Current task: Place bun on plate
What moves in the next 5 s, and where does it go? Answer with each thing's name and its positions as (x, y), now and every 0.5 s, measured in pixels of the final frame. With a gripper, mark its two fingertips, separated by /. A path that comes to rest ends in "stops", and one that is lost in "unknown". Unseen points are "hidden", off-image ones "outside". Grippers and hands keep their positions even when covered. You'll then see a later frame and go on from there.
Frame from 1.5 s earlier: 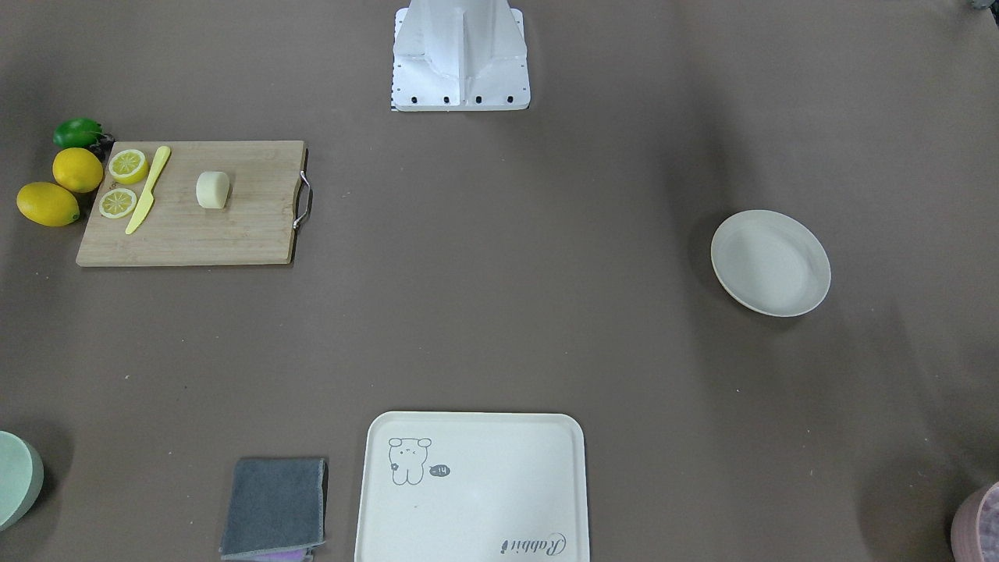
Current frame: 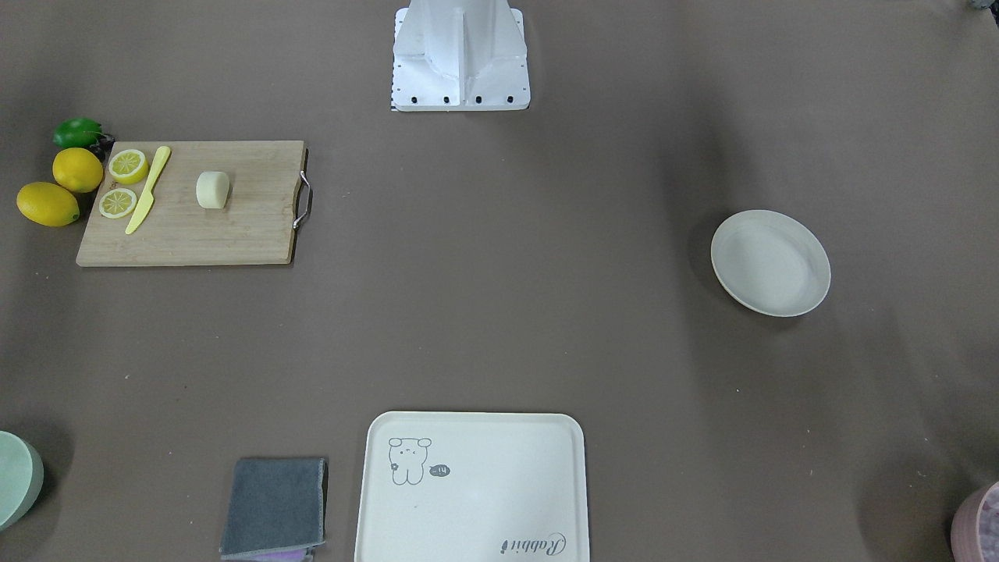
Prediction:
round cream plate: (771, 262) (771, 262) (771, 262) (771, 262) (771, 262) (771, 262) (765, 262) (726, 264) (687, 265) (593, 268) (519, 265)
robot's left gripper: outside outside outside outside/(975, 230) (942, 271)/(887, 252) (859, 277)/(815, 262) (839, 273)/(804, 260) (811, 267)/(808, 266) (768, 269)/(766, 268) (647, 274)/(645, 273) (547, 264)/(545, 263)
robot's right gripper: outside outside outside outside (42, 218)/outside (78, 217)/(12, 224) stops

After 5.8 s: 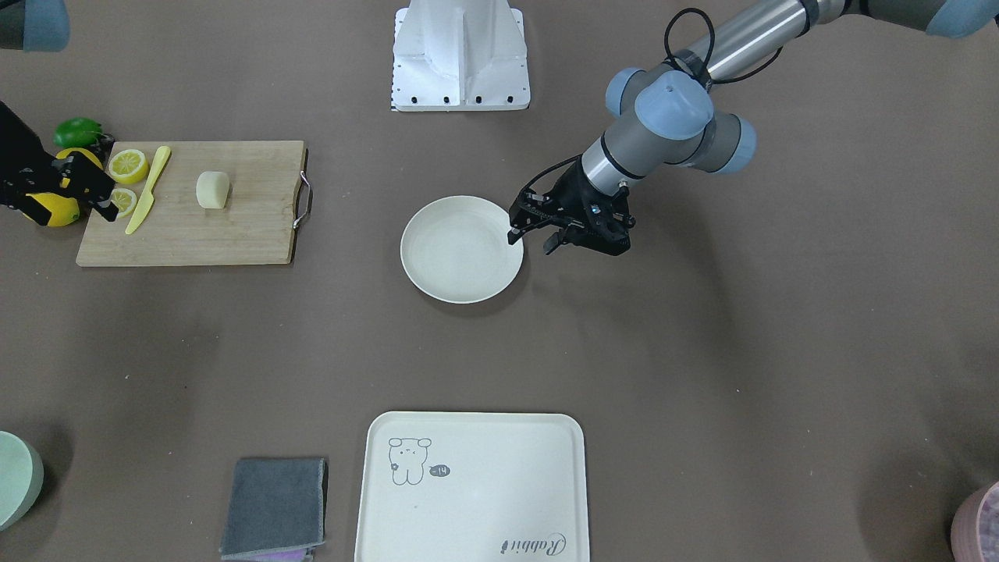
pale steamed bun: (212, 189) (212, 189) (212, 189) (212, 189) (213, 189) (215, 189) (214, 191) (225, 195) (265, 205) (328, 220) (390, 236)
robot's left gripper: (541, 250)/(511, 241) (684, 261)/(628, 248) (866, 282)/(802, 266) (898, 281)/(832, 265) (899, 277)/(833, 261) (900, 270)/(835, 254) (901, 270)/(835, 254) (900, 269)/(835, 253) (906, 268)/(840, 253) (918, 267)/(853, 253) (920, 266)/(855, 253)
robot's right gripper: (114, 217)/(51, 221) (177, 209)/(118, 209) (221, 198)/(165, 195) (232, 184)/(180, 184) (232, 186)/(192, 186) (232, 186)/(203, 186) (231, 187)/(206, 187) (220, 187)/(203, 187) (304, 202)/(286, 201) (417, 224)/(399, 222) (463, 228)/(428, 224)

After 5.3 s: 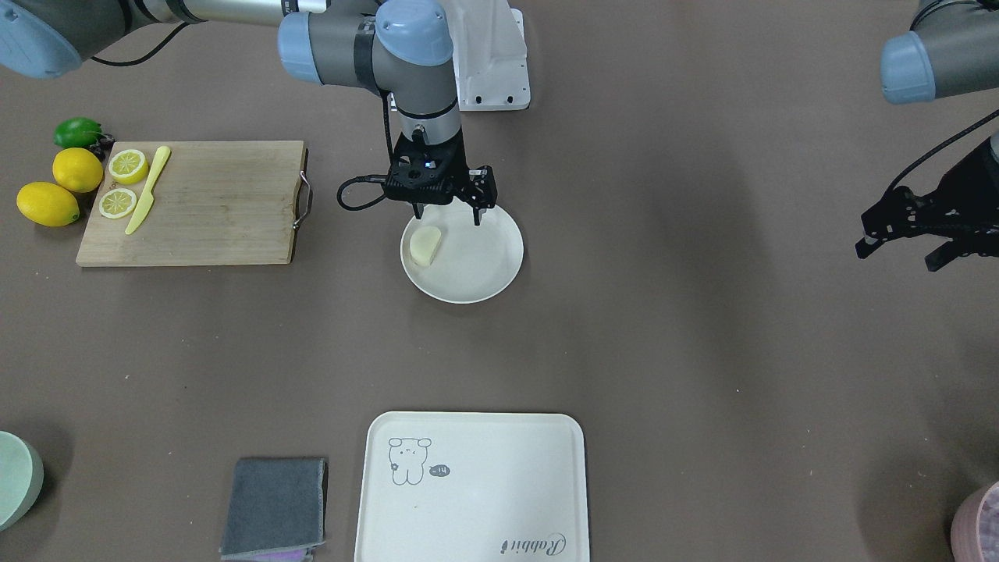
robot's left gripper: (925, 266)/(860, 253) outside/(961, 241) outside outside outside outside outside outside outside outside outside
robot's right gripper: (474, 222)/(421, 216) (460, 214)/(404, 207) (359, 244)/(296, 237) (200, 264)/(129, 263) outside outside outside outside outside outside outside

